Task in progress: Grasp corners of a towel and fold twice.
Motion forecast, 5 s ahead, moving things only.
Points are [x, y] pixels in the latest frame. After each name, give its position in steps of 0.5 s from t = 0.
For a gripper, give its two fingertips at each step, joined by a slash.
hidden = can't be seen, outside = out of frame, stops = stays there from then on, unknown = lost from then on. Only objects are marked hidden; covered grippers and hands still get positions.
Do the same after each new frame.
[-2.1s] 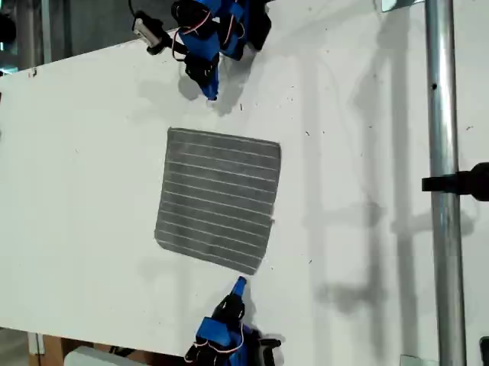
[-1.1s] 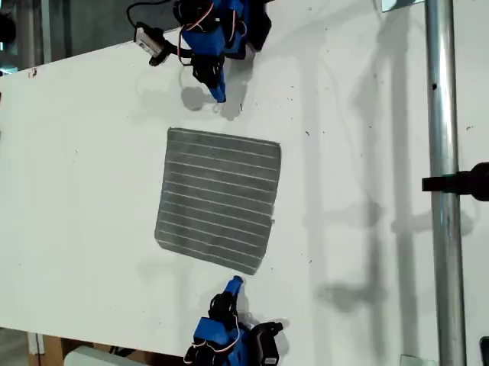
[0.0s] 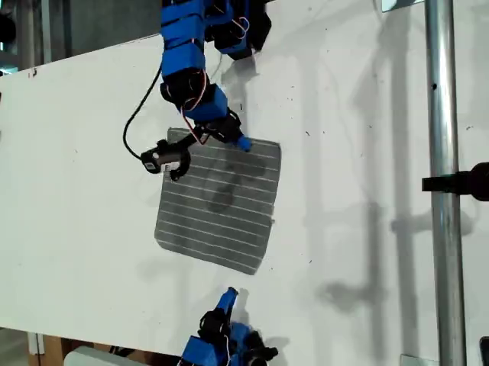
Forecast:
gray striped towel: [219, 198] [219, 199] [220, 199] [221, 199] [220, 198] [220, 198] [214, 198] [234, 197] [241, 195] [230, 192] [212, 188]
robot's left gripper: [234, 289]/[234, 289] [223, 290]/[224, 290] [227, 286]/[232, 278] [228, 286]/[232, 279] [231, 277]/[235, 271] [242, 268]/[251, 254] [244, 269]/[245, 267] [254, 262]/[254, 261] [271, 265]/[272, 264] [202, 241]/[202, 240] [190, 244]/[191, 243]
robot's right gripper: [238, 144]/[230, 139] [251, 139]/[237, 130] [257, 147]/[242, 136] [260, 154]/[255, 150] [261, 155]/[261, 154] [262, 155]/[261, 155] [262, 153]/[262, 152] [272, 150]/[272, 149] [284, 148]/[284, 148] [212, 149]/[211, 149] [198, 135]/[198, 135]

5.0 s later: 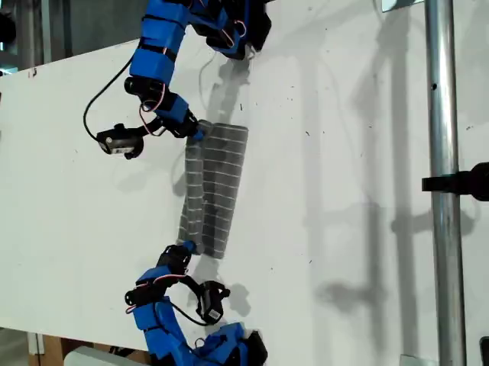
gray striped towel: [212, 188] [218, 190] [221, 194] [224, 197] [225, 196] [225, 196] [225, 197] [223, 207] [227, 146] [226, 147] [225, 160]
robot's left gripper: [190, 244]/[191, 243] [213, 241]/[213, 240] [211, 254]/[212, 250] [202, 271]/[204, 263] [227, 277]/[228, 274] [249, 279]/[249, 279] stops
robot's right gripper: [198, 135]/[198, 135] [232, 139]/[232, 139] [234, 134]/[231, 128] [215, 105]/[209, 87] [234, 89]/[236, 69] [231, 99]/[236, 77] [232, 129]/[236, 107] [224, 157]/[225, 153] [218, 102]/[218, 102] [219, 150]/[219, 149] [175, 169]/[179, 161]

